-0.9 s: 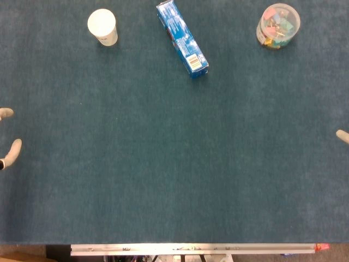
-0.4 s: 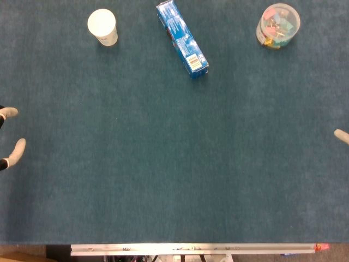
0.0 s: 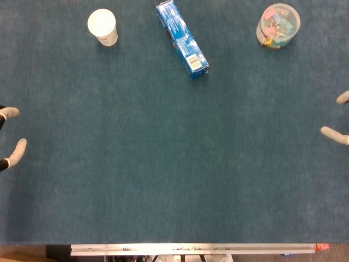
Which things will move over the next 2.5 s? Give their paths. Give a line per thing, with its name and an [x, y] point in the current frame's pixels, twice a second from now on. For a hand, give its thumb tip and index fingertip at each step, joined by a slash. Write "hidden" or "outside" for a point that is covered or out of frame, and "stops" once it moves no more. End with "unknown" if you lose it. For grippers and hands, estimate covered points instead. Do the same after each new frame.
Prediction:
right robot hand: [322, 129]/[338, 102] [273, 133]/[284, 123] [228, 126]/[256, 128] [216, 127]/[237, 146] [213, 126]/[231, 147] [216, 129]/[229, 152]

